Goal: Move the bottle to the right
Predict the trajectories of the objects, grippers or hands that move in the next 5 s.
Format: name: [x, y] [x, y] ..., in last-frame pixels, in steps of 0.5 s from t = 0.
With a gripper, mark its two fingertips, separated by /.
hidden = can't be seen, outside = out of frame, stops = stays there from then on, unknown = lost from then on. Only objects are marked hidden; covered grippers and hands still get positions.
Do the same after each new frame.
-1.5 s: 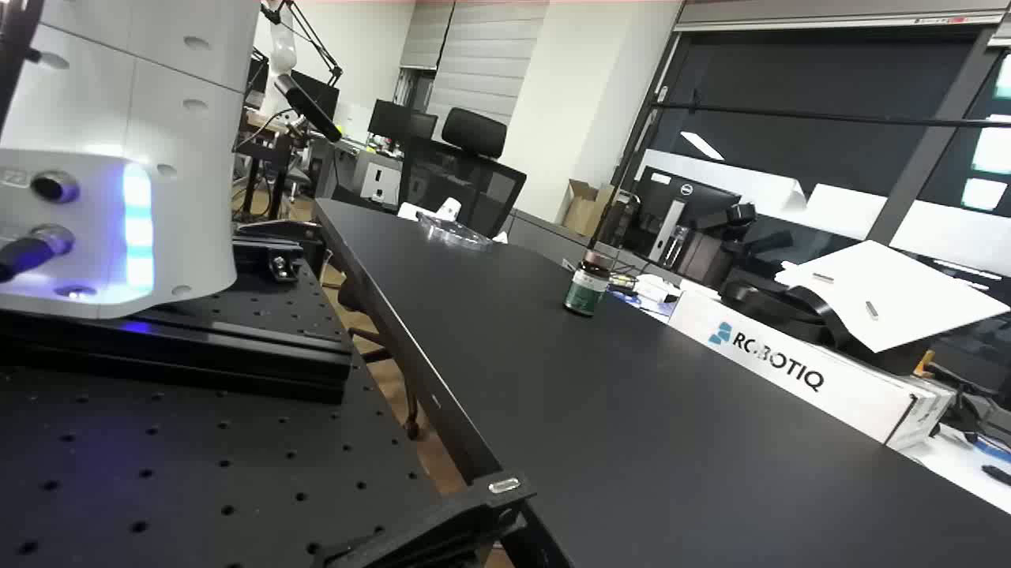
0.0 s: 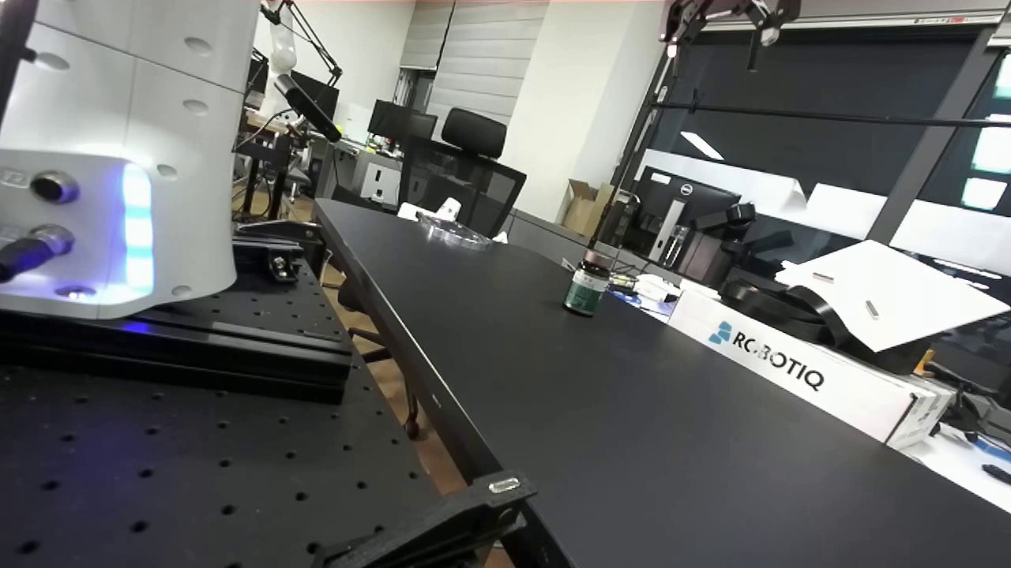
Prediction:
green-labelled pill bottle: [588, 286] [588, 286] [588, 286] [588, 285] [592, 282] [596, 280] [642, 259] [716, 270] [759, 325] [753, 405] [743, 447]
black Robotiq gripper: [673, 52]/[752, 69] [644, 112]/[709, 129] [615, 173]/[665, 188] [592, 224]/[629, 237] [593, 237]/[623, 248] [594, 251]/[617, 260] [638, 228]/[666, 238] [706, 220]/[755, 235] [749, 259]/[809, 281] [746, 330]/[802, 361] [741, 365]/[801, 401]

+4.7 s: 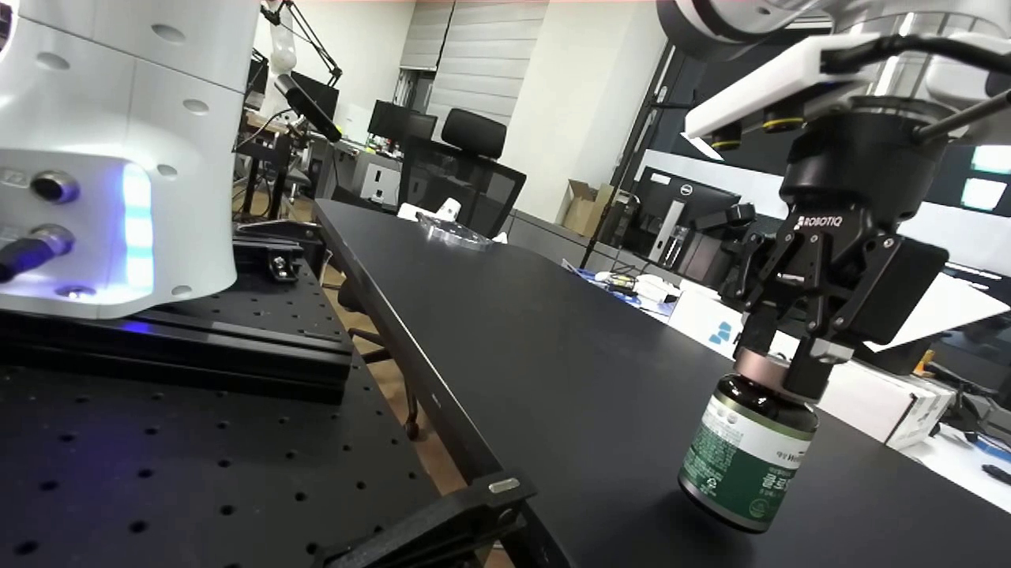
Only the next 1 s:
black Robotiq gripper: [744, 363]/[799, 398] [744, 357]/[810, 393] [818, 216]/[930, 221]

